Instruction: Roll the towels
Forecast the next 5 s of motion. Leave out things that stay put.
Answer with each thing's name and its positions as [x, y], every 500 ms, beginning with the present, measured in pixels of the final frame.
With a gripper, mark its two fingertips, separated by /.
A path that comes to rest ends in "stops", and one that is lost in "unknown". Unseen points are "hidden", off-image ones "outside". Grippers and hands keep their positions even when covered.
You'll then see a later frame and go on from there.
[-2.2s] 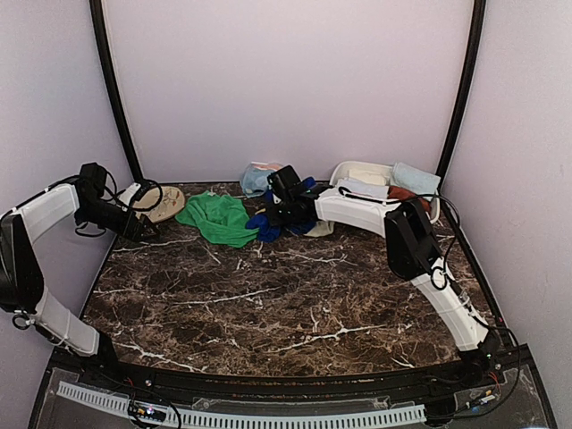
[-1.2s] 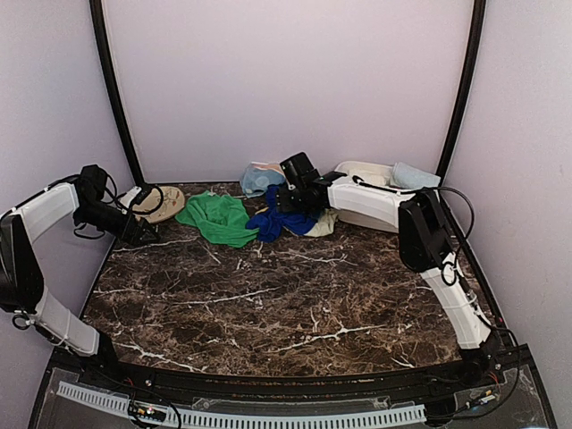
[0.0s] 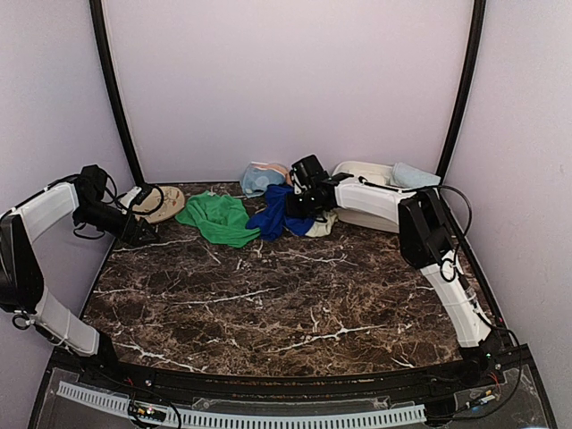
dark blue towel: [284, 210] [281, 173] [287, 188] [292, 216] [292, 217] [281, 191] [282, 180] [286, 222] stops
yellow-green patterned towel: [308, 216] [293, 185] [286, 199] [289, 223] [289, 223] [284, 207] [278, 180] [282, 229] stops
robot's right gripper: [290, 210]/[291, 210] [291, 140]/[292, 140] [291, 189]/[294, 189] [266, 200]/[288, 191] [283, 204]/[300, 197] [285, 175]/[286, 175] [284, 127]/[288, 127] [285, 184]/[304, 183] [245, 224]/[262, 213] [275, 218]/[275, 218] [272, 178]/[281, 175]

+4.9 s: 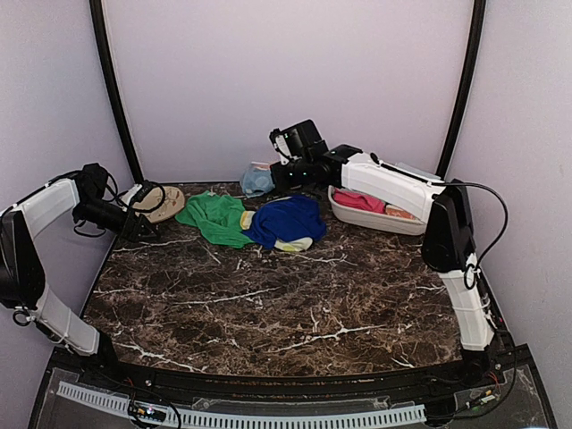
dark blue towel: [286, 222] [286, 222] [286, 222] [286, 222] [286, 222] [286, 222] [286, 222] [286, 222] [288, 211] [297, 156] [303, 153]
robot's right gripper: [274, 178]/[278, 177] [259, 214]/[272, 208] [269, 208]/[269, 208] [255, 211]/[275, 204] [264, 213]/[264, 213] [250, 191]/[265, 186] [247, 227]/[260, 223] [257, 234]/[262, 233] [258, 204]/[258, 204] [294, 104]/[294, 104] [302, 109]/[302, 109]

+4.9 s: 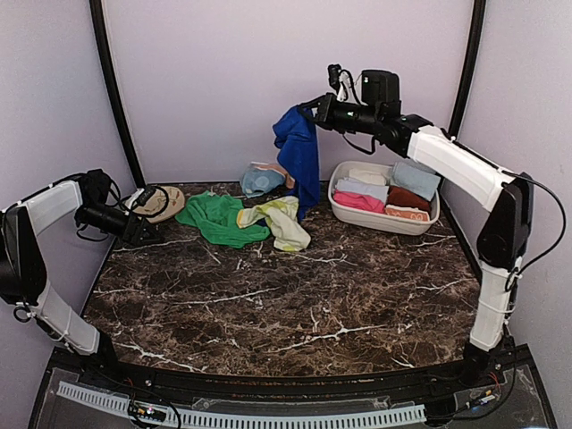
dark blue towel: [300, 156] [329, 147] [366, 159] [251, 221] [281, 244] [317, 290] [330, 312] [324, 311] [304, 306] [281, 297] [266, 297]
yellow-green patterned towel: [279, 223] [277, 226] [279, 236] stops
robot's left gripper: [154, 236]/[163, 240] [156, 236]/[164, 240] [157, 236]/[164, 239] [158, 236]/[164, 238] [159, 236]/[165, 239] [215, 276]/[219, 291] [257, 269]/[259, 287] [265, 287]/[265, 288] [231, 267]/[231, 268] [203, 249]/[203, 250] [178, 257]/[178, 258]
robot's right gripper: [298, 110]/[298, 110] [359, 61]/[359, 61] [355, 76]/[356, 76] [205, 138]/[206, 138] [296, 117]/[296, 117] [396, 233]/[402, 235] [403, 235]/[428, 241] [369, 265]/[394, 265] [360, 284]/[361, 284] [352, 259]/[353, 259] [353, 272]/[368, 270]

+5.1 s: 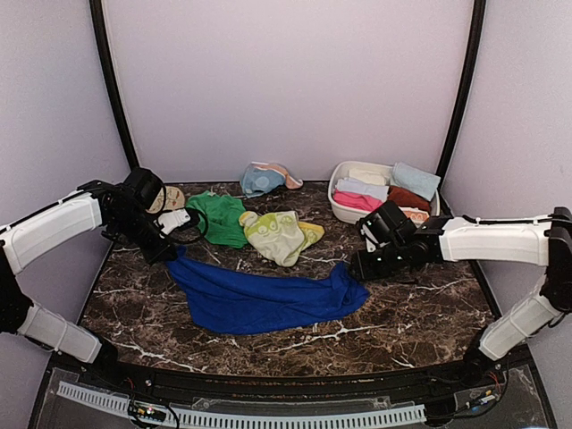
dark blue towel: [263, 298] [260, 297] [263, 286] [275, 261] [246, 302] [251, 303] [251, 303] [248, 293] [248, 290] [248, 290] [253, 290]
robot's left gripper: [175, 257]/[175, 257] [171, 256]/[171, 256] [167, 237]/[168, 238] [151, 206]/[151, 207] [159, 216]/[160, 216] [161, 223]/[161, 224] [158, 232]/[158, 232] [156, 226]/[156, 227] [158, 231]/[158, 232] stops
robot's right gripper: [349, 272]/[366, 270] [331, 268]/[343, 265] [358, 228]/[359, 228] [418, 224]/[418, 224] [384, 284]/[408, 285] [336, 300]/[354, 297] [339, 293]/[340, 292] [359, 275]/[366, 274] [347, 273]/[365, 271] [356, 301]/[370, 297] [364, 293]/[364, 293]

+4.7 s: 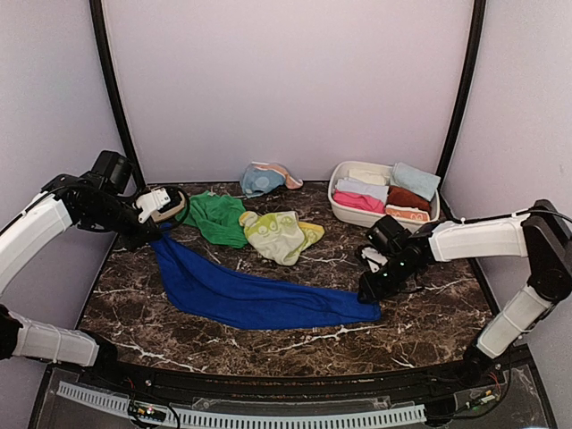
dark blue towel: [248, 290] [256, 289] [267, 283] [277, 275] [277, 299] [277, 308] [278, 305] stops
robot's left gripper: [160, 235]/[160, 236] [160, 235]/[160, 236] [156, 230]/[156, 231] [139, 229]/[139, 230] [133, 249]/[133, 250] [167, 246]/[177, 263] [173, 236]/[182, 257] [182, 250]/[186, 260] [185, 255]/[185, 256] [178, 244]/[179, 244] [173, 251]/[174, 252]
robot's right gripper: [359, 300]/[371, 296] [364, 293]/[364, 293] [371, 240]/[371, 240] [412, 216]/[412, 216] [409, 259]/[409, 259] [388, 271]/[390, 271] [378, 258]/[393, 256] [372, 260]/[386, 257] [371, 269]/[379, 267] [375, 265]/[375, 265] [368, 271]/[383, 269]

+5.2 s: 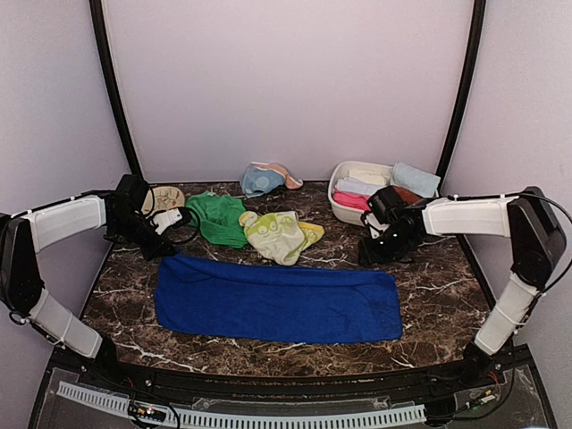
dark blue towel: [278, 301] [278, 301] [279, 289] [281, 287] [280, 289] [280, 291] [280, 291] [280, 291] [280, 291] [281, 281] [282, 268]
robot's left gripper: [174, 252]/[174, 253] [173, 252]/[173, 253] [170, 234]/[170, 235] [169, 237]/[169, 238] [174, 237]/[177, 242] [176, 228]/[184, 243] [177, 249]/[180, 263] [176, 242]/[179, 254] [179, 250]/[179, 251] [170, 232]/[170, 233] [150, 222]/[150, 222]
robot's right gripper: [360, 262]/[379, 258] [370, 268]/[370, 268] [374, 250]/[375, 250] [384, 251]/[384, 251] [375, 257]/[377, 257] [372, 248]/[373, 248] [375, 252]/[376, 252] [375, 252]/[375, 252] [375, 253]/[376, 253] [380, 247]/[380, 247] [394, 236]/[394, 236]

